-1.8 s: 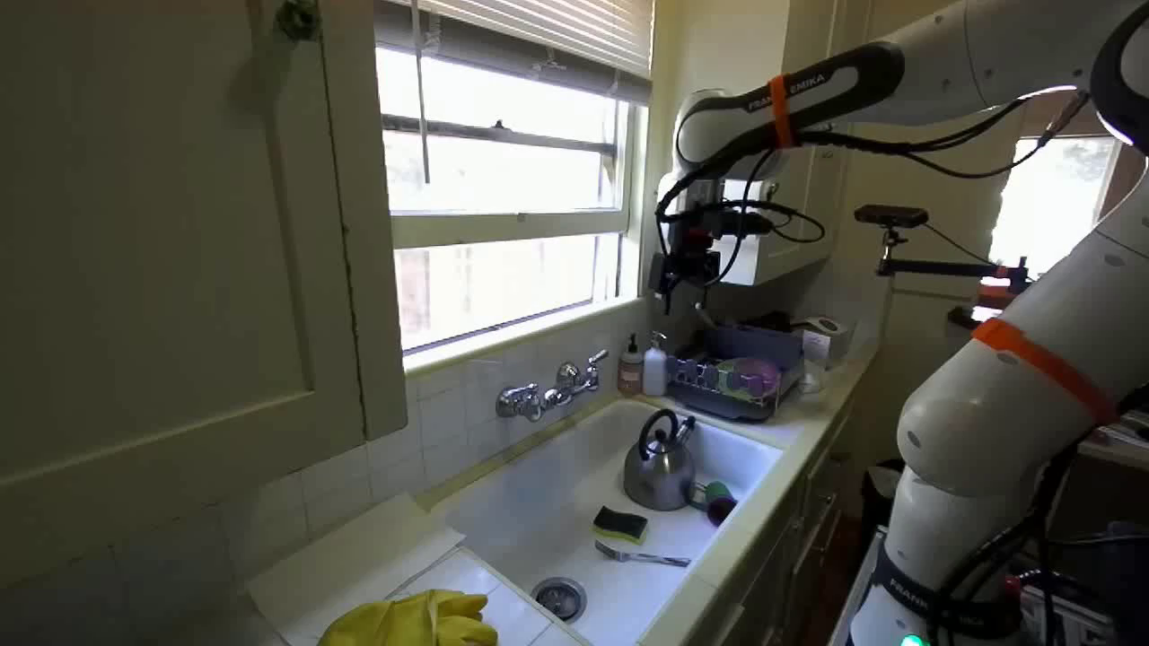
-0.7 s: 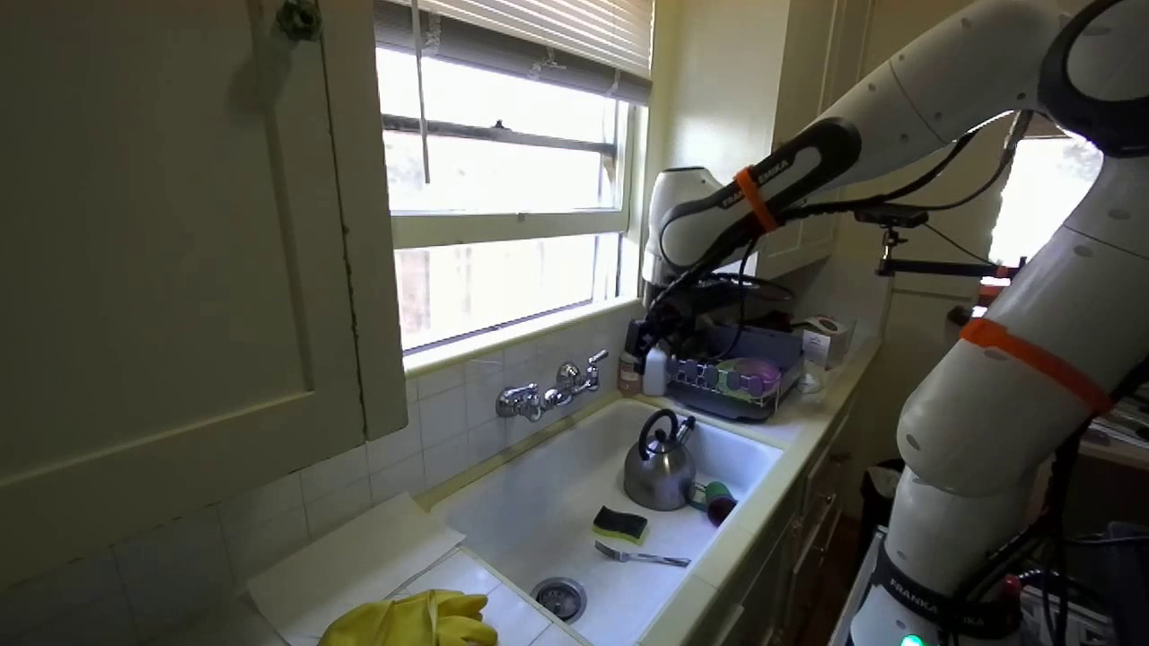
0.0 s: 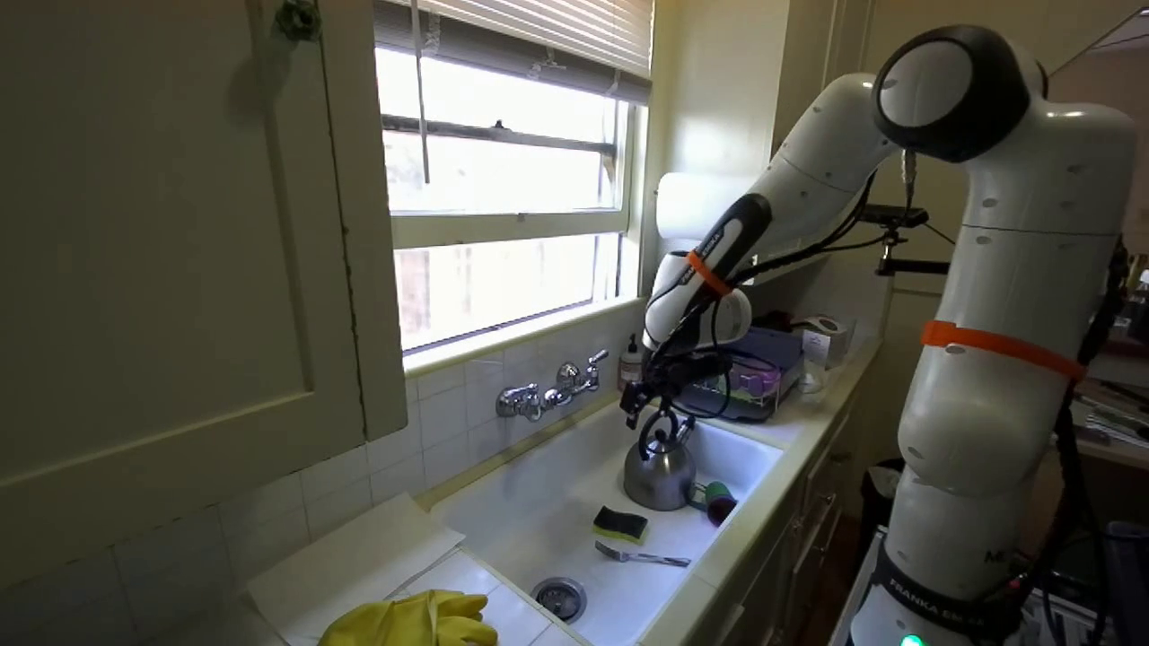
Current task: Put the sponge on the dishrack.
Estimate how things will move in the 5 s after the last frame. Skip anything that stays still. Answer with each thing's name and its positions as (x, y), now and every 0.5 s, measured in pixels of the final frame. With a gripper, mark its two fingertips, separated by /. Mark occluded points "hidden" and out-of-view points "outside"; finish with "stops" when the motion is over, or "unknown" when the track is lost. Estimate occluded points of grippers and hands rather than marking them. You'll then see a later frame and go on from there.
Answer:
gripper: (661, 415)/(632, 427) (660, 438)/(633, 451) (659, 436)/(632, 449) (645, 451)/(619, 469) (633, 466)/(610, 490) (627, 485)/(607, 511) (622, 501)/(604, 529) (620, 511)/(602, 537) (615, 518)/(603, 535) (603, 518)/(601, 520) (602, 506)/(601, 507)

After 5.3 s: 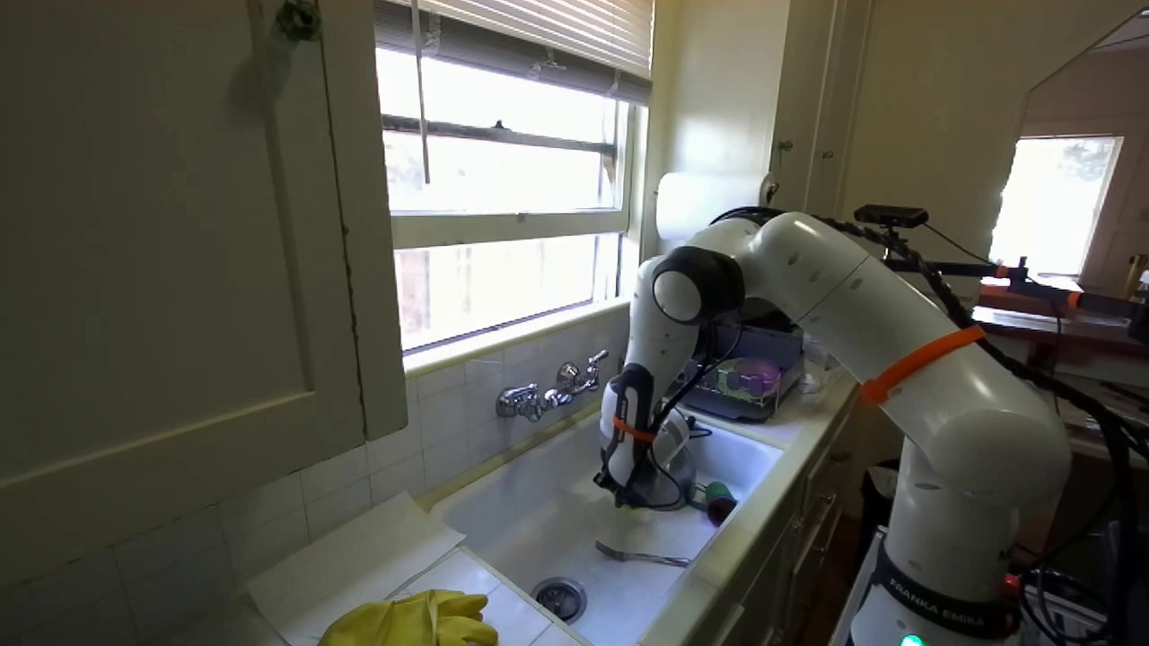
yellow and dark green sponge: (634, 495) (647, 468) (657, 439) (668, 408) (678, 385) (684, 375) (687, 373) (696, 368) (706, 363) (715, 359) (719, 357)
gripper: (611, 488)/(610, 490) (637, 457)/(636, 458) (647, 426)/(645, 427) (661, 397)/(659, 398) (675, 374)/(673, 375) (677, 368)/(676, 369) (678, 366)/(677, 367) (693, 363)/(692, 364) (700, 352)/(699, 353) (710, 354)/(709, 355) (715, 351)/(714, 352)

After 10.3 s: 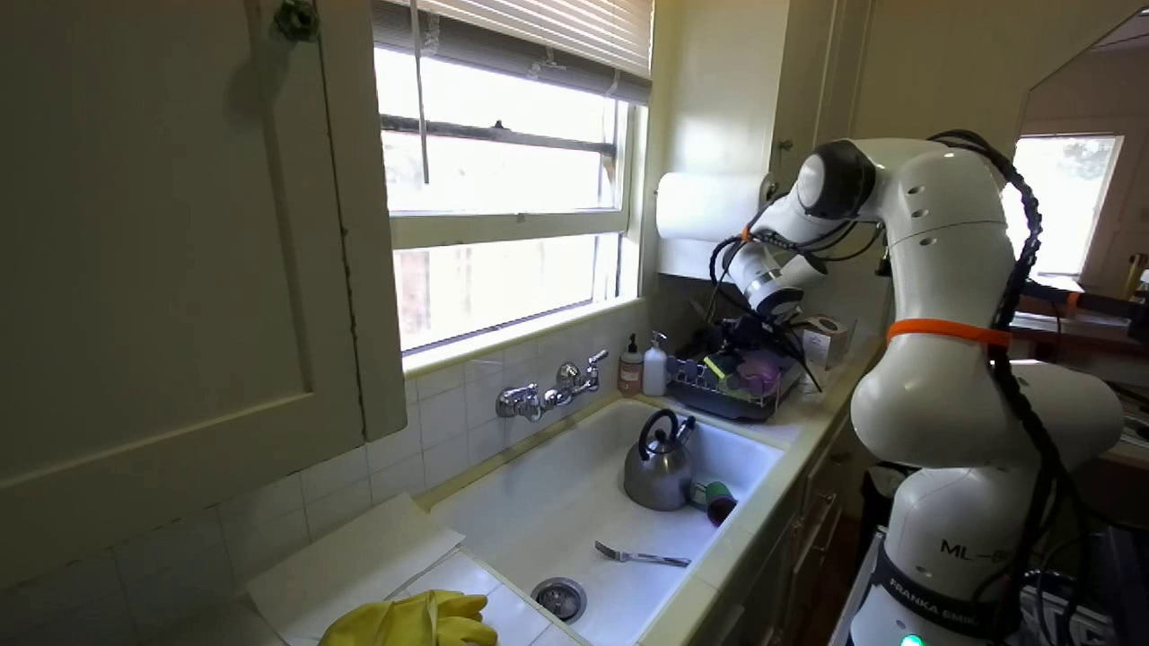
gripper: (726, 353)/(725, 352) (724, 351)/(722, 350) (720, 348)/(718, 347) (717, 351)/(715, 349) (716, 356)/(714, 355) (721, 359)/(710, 352) (731, 365)/(706, 349) (733, 360)/(707, 344) (744, 364)/(716, 351) (750, 363)/(720, 354) (740, 363)/(709, 358)

